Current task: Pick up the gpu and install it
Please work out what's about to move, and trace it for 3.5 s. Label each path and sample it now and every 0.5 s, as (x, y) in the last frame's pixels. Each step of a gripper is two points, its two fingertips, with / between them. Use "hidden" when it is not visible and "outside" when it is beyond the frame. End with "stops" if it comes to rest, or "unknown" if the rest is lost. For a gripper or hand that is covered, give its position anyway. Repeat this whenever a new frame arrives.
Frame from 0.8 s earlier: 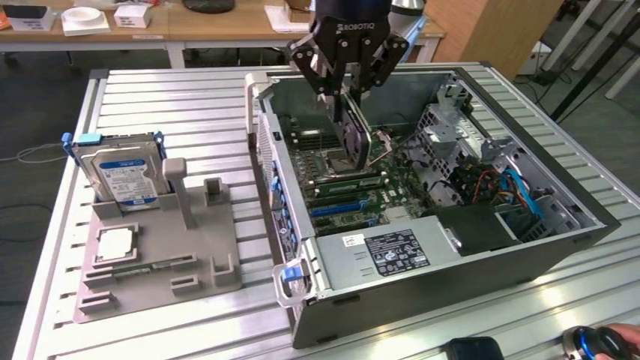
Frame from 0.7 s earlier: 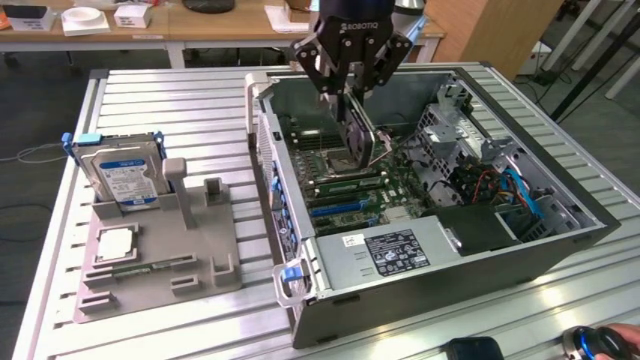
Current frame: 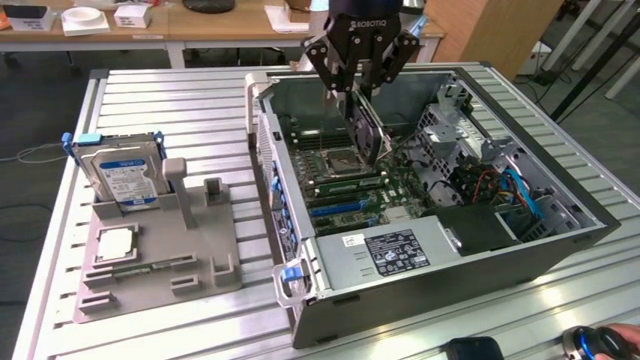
black graphics card: (363, 125) (367, 122) (369, 118) (370, 114) (371, 111) stops
gripper: (360, 115)/(345, 117) (365, 113)/(350, 115) (365, 108)/(351, 110) (366, 104)/(352, 106) stops

